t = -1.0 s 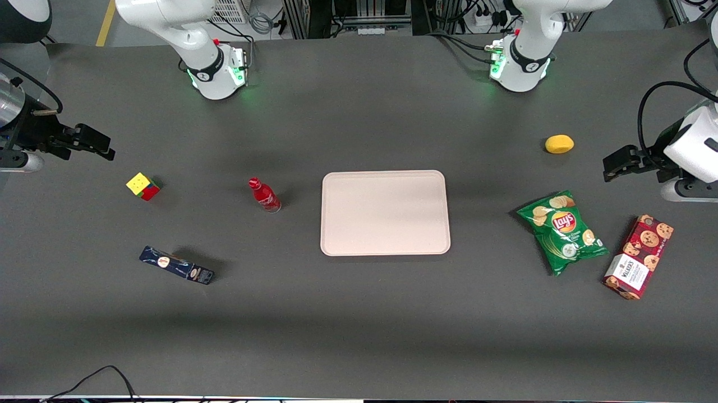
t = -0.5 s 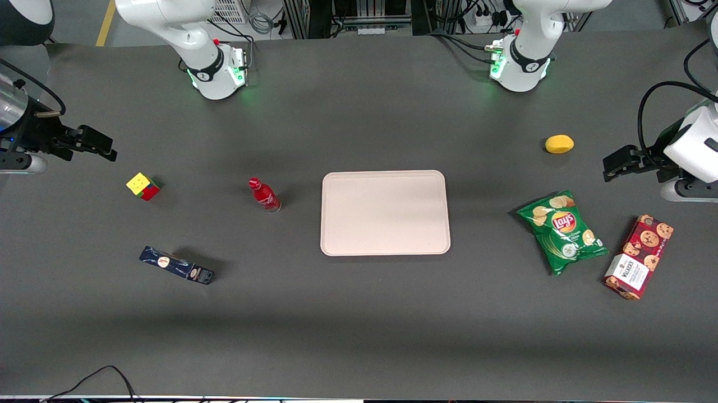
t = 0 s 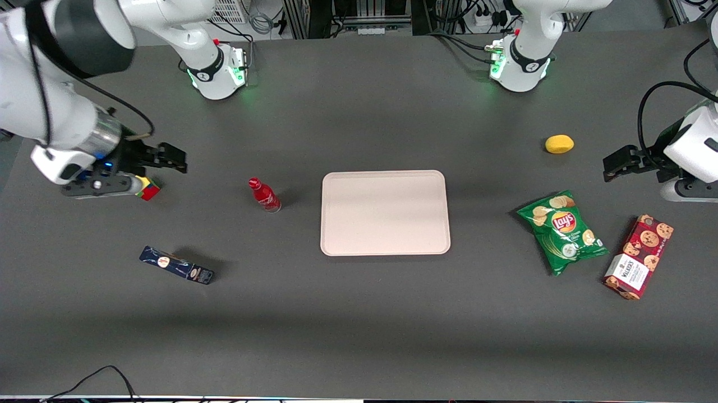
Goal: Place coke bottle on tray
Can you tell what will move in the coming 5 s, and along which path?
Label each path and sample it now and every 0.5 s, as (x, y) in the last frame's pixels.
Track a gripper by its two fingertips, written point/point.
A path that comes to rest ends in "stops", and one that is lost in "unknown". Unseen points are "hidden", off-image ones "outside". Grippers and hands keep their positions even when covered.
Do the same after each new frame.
red coke bottle: (265, 196) (265, 196) (265, 196) (265, 196) (265, 196) (265, 196) (263, 195) (254, 188) (244, 182) (269, 178) (317, 185)
gripper: (146, 173)/(185, 169) (203, 180)/(239, 177) (228, 181)/(261, 177) (236, 182)/(267, 177) (239, 183)/(267, 179) (247, 184)/(262, 182) (250, 186)/(261, 184) (250, 185)/(260, 183) (225, 167)/(239, 164) (240, 160)/(255, 158) (308, 166)/(321, 166)

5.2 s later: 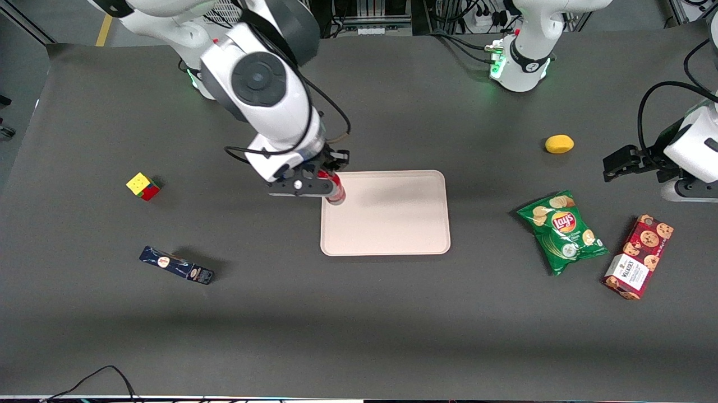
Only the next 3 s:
red coke bottle: (332, 188) (339, 212) stops
gripper: (320, 174)/(334, 174) (333, 203)/(345, 203) (334, 204)/(346, 205) (327, 205)/(353, 206) (289, 215)/(325, 220) (202, 206)/(240, 209) (124, 180)/(161, 182)

